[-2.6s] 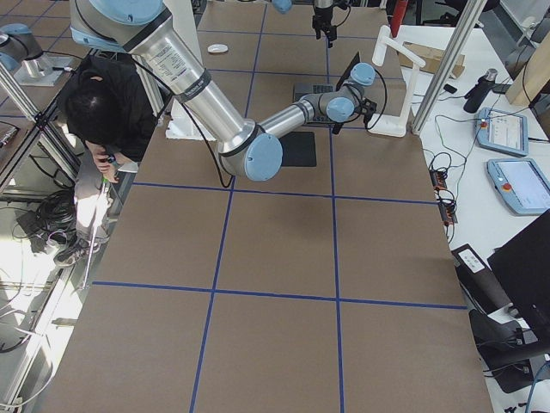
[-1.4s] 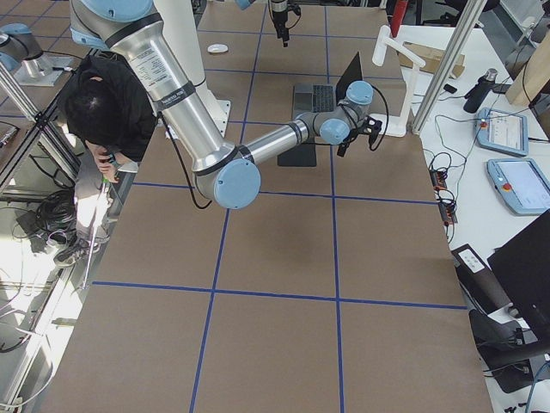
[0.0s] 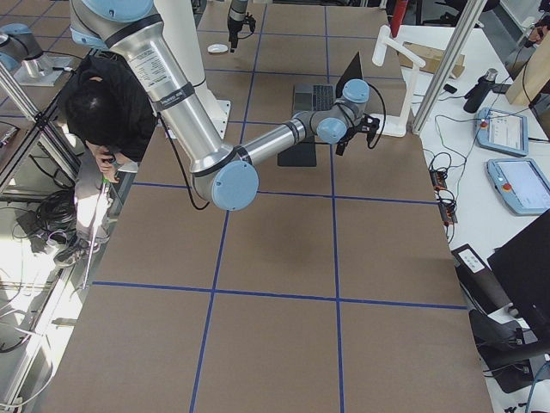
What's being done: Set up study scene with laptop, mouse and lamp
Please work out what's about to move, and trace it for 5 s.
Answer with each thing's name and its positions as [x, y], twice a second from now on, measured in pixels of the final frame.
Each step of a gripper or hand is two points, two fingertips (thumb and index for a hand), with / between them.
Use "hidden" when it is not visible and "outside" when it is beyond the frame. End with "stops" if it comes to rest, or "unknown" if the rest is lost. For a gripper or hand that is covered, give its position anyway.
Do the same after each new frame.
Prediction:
white computer mouse: [217, 49] [217, 49] [217, 49] [217, 49] [217, 49] [217, 49] [217, 49] [220, 49] [223, 48] [230, 53] [245, 69]
robot's left gripper: [230, 42]/[231, 53] [225, 39]/[225, 50] [219, 42]/[220, 52] [218, 42]/[218, 52] [216, 43]/[216, 53] [215, 43]/[214, 53] [214, 45]/[214, 52] [215, 45]/[214, 51] [217, 46]/[217, 51] [225, 50]/[227, 54] [240, 68]/[243, 73]

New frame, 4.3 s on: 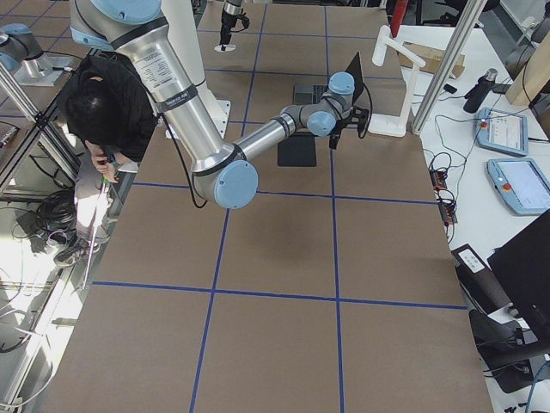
white computer mouse: [225, 48] [240, 63] [256, 81] [271, 99] [285, 114] [291, 122] [298, 130] [301, 135] stops
hand on the left: [107, 159]/[111, 169] [108, 160]/[111, 169] [109, 159]/[111, 169] [109, 159]/[111, 169] [109, 158]/[112, 169] [108, 159]/[111, 169] [108, 160]/[110, 170] [106, 163]/[107, 172] [103, 167]/[101, 175] [100, 171]/[96, 178] [97, 176]/[94, 185]
robot's left gripper: [221, 47]/[223, 51] [235, 62]/[238, 67] [251, 81]/[255, 87] [268, 99]/[270, 106] [283, 114]/[283, 122] [292, 126]/[292, 136] [296, 129]/[295, 139] [298, 131]/[298, 141] [298, 132]/[297, 142] [296, 132]/[295, 142] [294, 132]/[293, 143]
robot's right gripper: [339, 130]/[334, 148] [340, 135]/[334, 153] [341, 146]/[335, 164] [344, 169]/[340, 187] [343, 188]/[341, 208] stops

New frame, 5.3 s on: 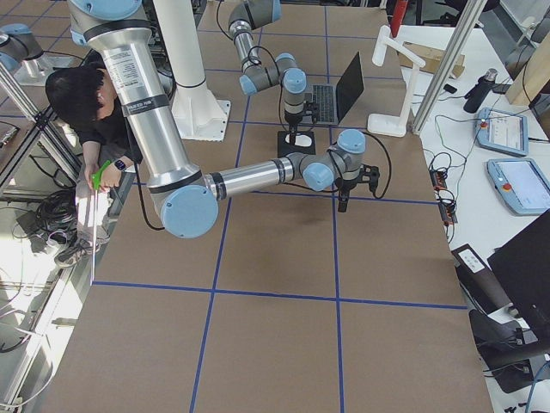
hand on the left: [95, 179]/[92, 188] [98, 178]/[95, 188] [100, 177]/[97, 187] outside outside outside [107, 182]/[102, 189] outside outside outside outside
hand on the right: [101, 180]/[105, 190] [101, 181]/[106, 190] [101, 182]/[107, 190] outside outside outside [95, 125]/[87, 133] outside outside outside outside
robot's left gripper: [293, 129]/[292, 144] [297, 118]/[296, 133] [299, 89]/[298, 102] [312, 54]/[309, 66] [325, 16]/[323, 27] outside/[319, 4] outside/[314, 0] outside/[310, 4] stops
robot's right gripper: [343, 191]/[341, 211] [343, 191]/[341, 211] [334, 210]/[334, 232] [322, 241]/[324, 266] [318, 254]/[319, 282] [304, 251]/[302, 280] [300, 254]/[297, 283] [307, 249]/[303, 277] stops

